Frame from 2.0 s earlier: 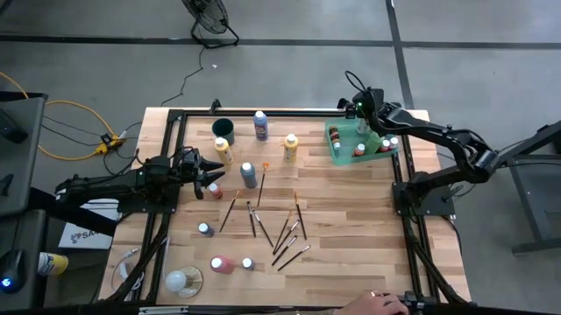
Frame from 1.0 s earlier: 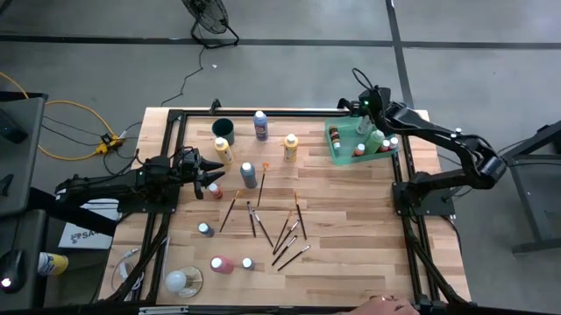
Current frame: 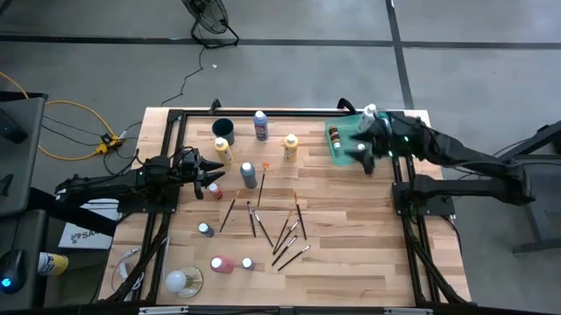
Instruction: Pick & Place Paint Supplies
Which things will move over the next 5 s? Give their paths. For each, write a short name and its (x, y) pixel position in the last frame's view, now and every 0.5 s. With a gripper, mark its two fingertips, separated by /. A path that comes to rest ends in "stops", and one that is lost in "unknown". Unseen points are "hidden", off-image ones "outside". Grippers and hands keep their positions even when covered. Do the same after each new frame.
robot's left gripper: (224, 167)/(225, 174) (224, 167)/(225, 174) (224, 166)/(225, 173) (223, 166)/(224, 173) (213, 167)/(213, 177) (218, 175)/(219, 185) (210, 177)/(212, 187) (212, 182)/(214, 192) stops
robot's right gripper: (344, 154)/(348, 141) (357, 184)/(355, 170) (355, 190)/(354, 175) (349, 189)/(350, 174) (348, 190)/(349, 175) (349, 190)/(349, 175) (352, 193)/(352, 178) stops

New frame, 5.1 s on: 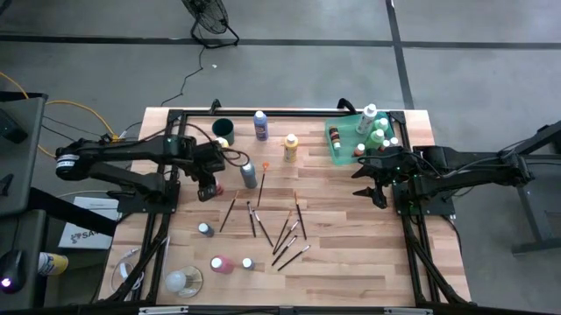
red paint bottle: (216, 186) (231, 150) (268, 145) (296, 144) (303, 146) (303, 147) (324, 134) (344, 136) (350, 139) (348, 143) (346, 145)
robot's left gripper: (216, 179)/(217, 185) (226, 142)/(228, 149) (263, 135)/(264, 143) (294, 139)/(295, 146) (296, 138)/(299, 144) (296, 138)/(299, 144) (289, 125)/(294, 133) (286, 126)/(291, 134) stops
robot's right gripper: (353, 193)/(352, 178) (350, 192)/(350, 177) (327, 174)/(327, 156) (300, 158)/(305, 141) (294, 151)/(301, 137) (296, 150)/(299, 143) (324, 132)/(329, 127) (339, 137)/(345, 135) (347, 138)/(353, 138) (344, 142)/(349, 142) (342, 145)/(347, 144)

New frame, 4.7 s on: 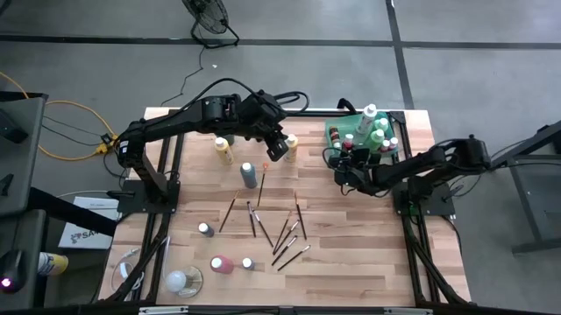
red paint bottle: (347, 144) (345, 146) (344, 148) (343, 150) stops
robot's left gripper: (282, 128)/(287, 136) (282, 128)/(287, 136) (282, 128)/(287, 136) (282, 128)/(287, 136) (281, 128)/(286, 137) (281, 129)/(285, 137) (279, 126)/(283, 134) (267, 138)/(271, 146) (237, 171)/(241, 179) (216, 203)/(220, 210) (202, 217)/(208, 224)
robot's right gripper: (342, 143)/(348, 143) (339, 147)/(346, 146) (338, 148)/(346, 147) (337, 149)/(345, 148) (334, 150)/(346, 148) (332, 150)/(344, 146) (340, 149)/(350, 141) (355, 151)/(363, 142) stops

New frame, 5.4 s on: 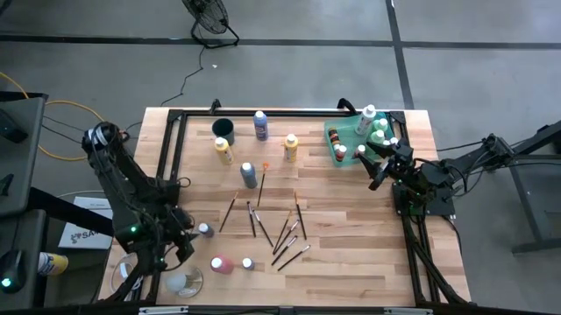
dark blue paint bottle: (206, 230) (206, 230) (206, 230) (211, 227) (206, 202) (202, 187) (204, 187) (207, 187) (209, 187) (209, 187) (212, 178)
clear bottle with white cap: (184, 282) (184, 282) (186, 283) (186, 283) (179, 286) (174, 289) stops
robot's left gripper: (195, 228)/(199, 236) (197, 230)/(201, 238) (201, 234)/(205, 242) (205, 224)/(213, 237) (206, 214)/(215, 226) (202, 212)/(213, 222) (185, 192)/(200, 193) (198, 184)/(213, 184) (204, 182)/(218, 181) (205, 190)/(219, 190) (208, 191)/(214, 191)

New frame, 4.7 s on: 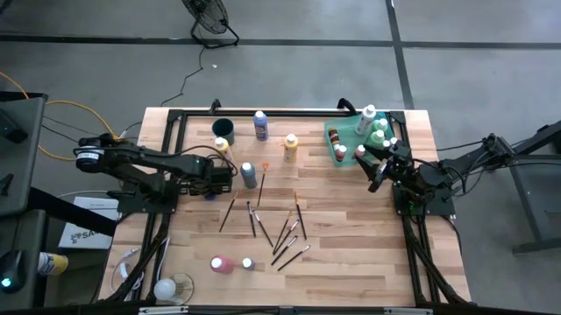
dark blue paint bottle: (209, 187) (213, 172) (220, 158) (236, 151) (247, 149) (250, 150) (250, 151) (251, 152) hidden hidden hidden
robot's left gripper: (205, 191)/(216, 191) (209, 186)/(214, 187) (219, 165)/(222, 167) (241, 153)/(242, 156) (250, 148)/(251, 154) (255, 150)/(256, 156) (255, 150)/(256, 156) (255, 150)/(256, 156) (255, 150)/(256, 157) (251, 144)/(253, 158) (238, 139)/(240, 153)
robot's right gripper: (355, 156)/(363, 146) (355, 158)/(361, 148) (355, 158)/(361, 147) (349, 159)/(354, 147) (311, 156)/(315, 141) (269, 152)/(271, 137) (252, 153)/(255, 138) (253, 149)/(254, 140) (253, 146)/(255, 140) (262, 136)/(266, 130) (306, 111)/(312, 107)

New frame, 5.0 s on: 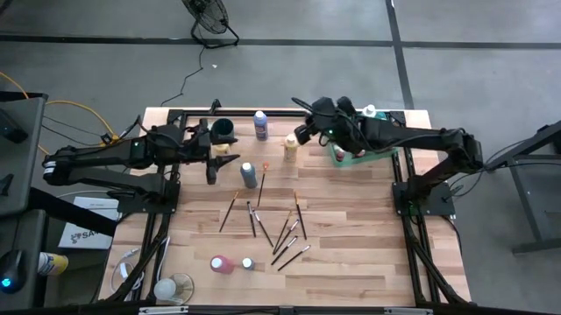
robot's right gripper: (306, 111)/(312, 107) (330, 117)/(336, 115) (344, 115)/(350, 115) (352, 110)/(358, 111) (347, 111)/(353, 111) (350, 107)/(356, 107) (351, 129)/(357, 129) (348, 140)/(354, 140) (351, 147)/(356, 148) (348, 153)/(356, 153) (351, 150)/(363, 151)

